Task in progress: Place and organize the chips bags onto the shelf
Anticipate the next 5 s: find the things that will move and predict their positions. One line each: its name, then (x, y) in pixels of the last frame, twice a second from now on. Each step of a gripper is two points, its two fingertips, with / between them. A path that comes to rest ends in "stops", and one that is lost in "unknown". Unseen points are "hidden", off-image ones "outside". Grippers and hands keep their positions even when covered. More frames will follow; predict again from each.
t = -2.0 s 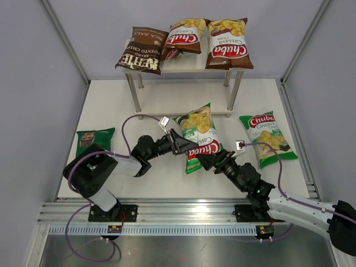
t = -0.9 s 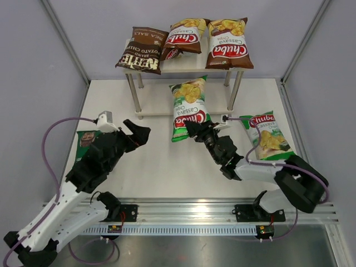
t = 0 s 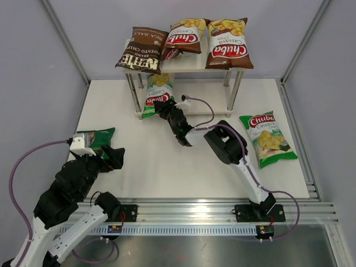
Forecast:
light green Chuba chips bag: (268, 139) (268, 139) (268, 139) (268, 139) (268, 139) (268, 139) (268, 139) (268, 139) (267, 139) (264, 141) (257, 147)
robot's left gripper: (103, 150)/(123, 148) (101, 150)/(121, 148) (101, 151)/(121, 148) (100, 151)/(120, 148) (100, 151)/(120, 148) (101, 151)/(121, 148) (106, 149)/(127, 147) (146, 151)/(163, 151) (153, 155)/(169, 158) (152, 161)/(166, 166) (158, 160)/(172, 166)
robot's right gripper: (156, 102)/(161, 105) (149, 100)/(155, 105) (148, 102)/(159, 110) (154, 111)/(165, 118) (154, 108)/(160, 113) (156, 112)/(168, 120) (170, 113)/(186, 117) (234, 123)/(252, 131) (265, 104)/(280, 116) (256, 120)/(270, 128) (254, 129)/(259, 133)

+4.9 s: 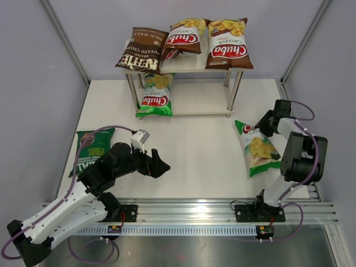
light green Chuba chips bag: (259, 147) (248, 148) (240, 145) (237, 140) (236, 137) (233, 136) (227, 140) (217, 146) (210, 149) (203, 145) (203, 143)
robot's left gripper: (156, 161)/(170, 167) (183, 158)/(197, 167) (205, 146)/(219, 156) (216, 138)/(229, 149) (222, 137)/(234, 153) (225, 138)/(231, 149) (213, 142)/(217, 150) (208, 145)/(211, 151) (198, 147)/(201, 151) (189, 144)/(191, 147) (185, 141)/(186, 143)
robot's right gripper: (255, 128)/(260, 132) (247, 126)/(249, 129) (242, 124)/(242, 124) (239, 121)/(239, 121) (238, 120)/(238, 120) (240, 116)/(240, 119) (234, 123)/(239, 123) (233, 130)/(241, 125) (231, 130)/(240, 126) (231, 129)/(239, 126) (229, 138)/(229, 130)

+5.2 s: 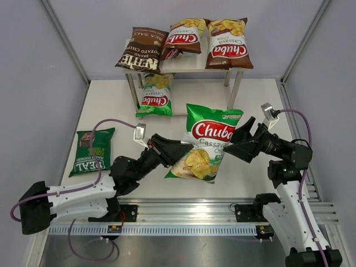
light green Chuba chips bag: (205, 144) (210, 137) (217, 128) (218, 125) (218, 128) (224, 126) (229, 126) (223, 129) (207, 141) (201, 110) (197, 92)
robot's left gripper: (191, 142)/(192, 144) (194, 136)/(194, 138) (191, 134)/(199, 148) (198, 147)/(204, 159) (197, 151)/(200, 157) (198, 146)/(201, 157) (212, 144)/(216, 156) (210, 145)/(213, 150) (196, 158)/(200, 159) (195, 127)/(198, 126) (196, 103)/(199, 100)
robot's right gripper: (225, 147)/(221, 137) (222, 134)/(222, 132) (226, 123)/(227, 123) (230, 122)/(230, 122) (228, 126)/(229, 126) (238, 126)/(238, 127) (245, 127)/(244, 128) (244, 126)/(242, 129) (252, 129)/(256, 137) (257, 131)/(264, 138) (255, 132)/(261, 138)

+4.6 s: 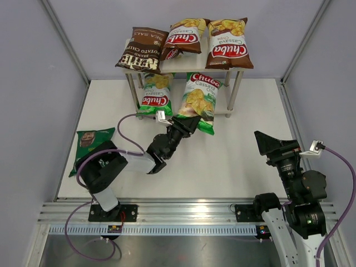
light green Chuba chips bag: (199, 101) (195, 91) (189, 94) (189, 93) (189, 95) stops
robot's left gripper: (196, 117)/(199, 116) (195, 102)/(199, 98) (189, 108)/(192, 104) (188, 108)/(192, 103) (185, 115)/(192, 107) (182, 119)/(192, 107) (170, 119)/(183, 108) (123, 128)/(140, 118) (83, 133)/(102, 124) (95, 142)/(115, 141) (102, 150)/(111, 152)
robot's right gripper: (257, 131)/(263, 138) (254, 132)/(260, 138) (253, 133)/(259, 137) (254, 134)/(259, 138) (254, 136)/(259, 140) (252, 137)/(258, 140) (243, 135)/(252, 139) (232, 137)/(243, 138) (223, 146)/(232, 142) (220, 154)/(228, 145) (220, 154)/(228, 145)

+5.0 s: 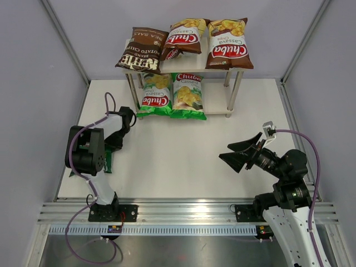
dark green REAL chips bag: (93, 152) (95, 147) (112, 144) (124, 145) (141, 143) (153, 142) (161, 142) (174, 150) (197, 145) (200, 147) (192, 146)
robot's left gripper: (103, 150)/(110, 152) (107, 144)/(107, 144) (110, 136)/(110, 136) (124, 136)/(124, 136) (137, 135)/(137, 135) (150, 130)/(150, 130) (158, 131)/(158, 131) (142, 127)/(154, 121) (167, 141)/(173, 145) (179, 143)/(181, 147) (176, 143)/(174, 146)
robot's right gripper: (220, 154)/(228, 145) (220, 154)/(228, 145) (211, 147)/(218, 146) (177, 150)/(190, 146) (146, 166)/(163, 155) (145, 161)/(163, 146) (157, 146)/(164, 141) (175, 153)/(179, 149) (204, 154)/(207, 149) (207, 158)/(209, 153) (199, 159)/(202, 152)

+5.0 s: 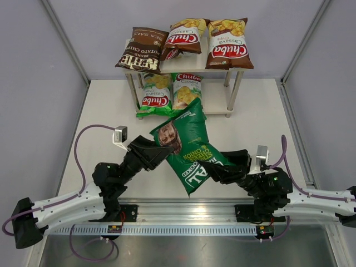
dark green REAL chips bag: (191, 146) (186, 143) (184, 139) (185, 138) (189, 131) (192, 120) (199, 102) (207, 89) (211, 90) (214, 92) (214, 93)
robot's left gripper: (175, 143)/(173, 147) (168, 142)/(168, 144) (168, 139)/(168, 141) (168, 140)/(168, 143) (144, 136)/(148, 141) (121, 139)/(139, 137) (129, 147)/(149, 153) (122, 150)/(140, 157) (125, 151)/(143, 159) (125, 151)/(143, 159) (120, 150)/(140, 155)
robot's right gripper: (199, 159)/(202, 152) (192, 158)/(202, 143) (189, 163)/(194, 155) (187, 160)/(191, 156) (196, 147)/(200, 145) (191, 137)/(194, 138) (201, 112)/(202, 114) (207, 92)/(207, 96) (214, 95)/(214, 99) (214, 101)/(214, 105) (214, 98)/(215, 108)

